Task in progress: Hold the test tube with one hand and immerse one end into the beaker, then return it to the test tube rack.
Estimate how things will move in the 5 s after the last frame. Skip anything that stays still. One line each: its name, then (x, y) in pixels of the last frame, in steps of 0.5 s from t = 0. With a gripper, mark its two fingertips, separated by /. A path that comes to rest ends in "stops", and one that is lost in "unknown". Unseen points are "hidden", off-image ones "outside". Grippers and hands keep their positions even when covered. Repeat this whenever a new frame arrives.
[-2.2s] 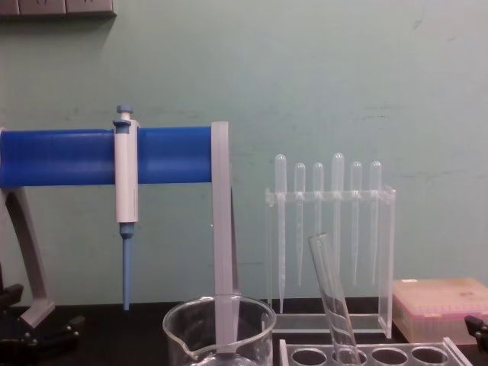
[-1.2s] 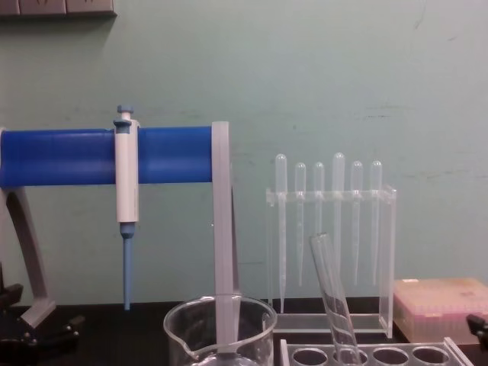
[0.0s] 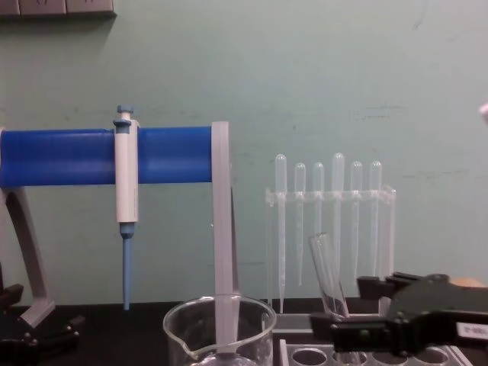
glass test tube: (337, 313) (337, 313) (340, 309) (356, 283) (367, 242) stops
robot's right gripper: (322, 334)/(366, 294) (304, 316)/(344, 284) (316, 303)/(336, 289) (338, 254)/(350, 248) (349, 195)/(362, 190) stops

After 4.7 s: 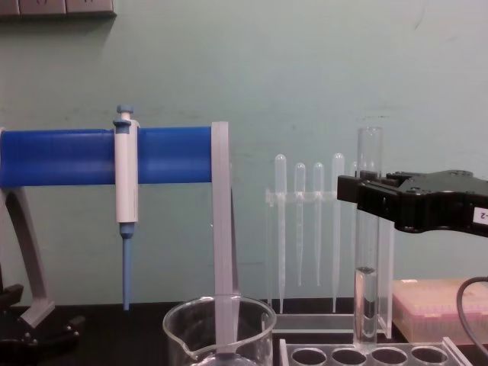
glass test tube: (368, 240) (368, 240) (368, 240) (368, 240) (368, 240) (333, 201) (280, 228) (225, 274) (225, 289) stops
robot's right gripper: (349, 196)/(362, 191) (349, 196)/(362, 191) (349, 196)/(362, 191) (349, 196)/(362, 191) (349, 196)/(362, 191) (328, 155)/(341, 151) (227, 141)/(241, 137) (207, 238)/(220, 232) (205, 263)/(219, 255) stops

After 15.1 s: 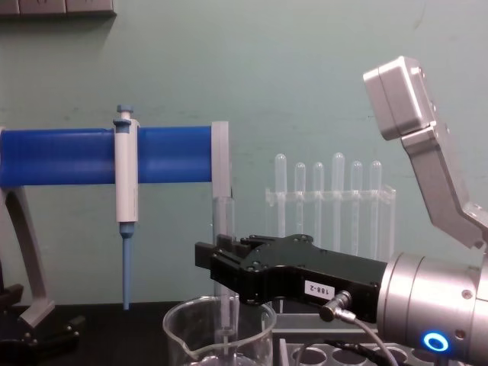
glass test tube: (225, 291) (225, 291) (223, 278) (264, 174) (364, 195) (374, 253) (362, 270) (352, 287) (344, 305) (339, 310) (335, 312)
robot's right gripper: (206, 261)/(220, 253) (206, 261)/(220, 253) (203, 242)/(217, 235) (242, 104)/(257, 99) (356, 153)/(370, 148) (354, 213)/(368, 206) (342, 232)/(355, 225) (327, 262)/(340, 253) (321, 286)/(334, 277) (318, 306)/(339, 290) (430, 319)/(485, 289)

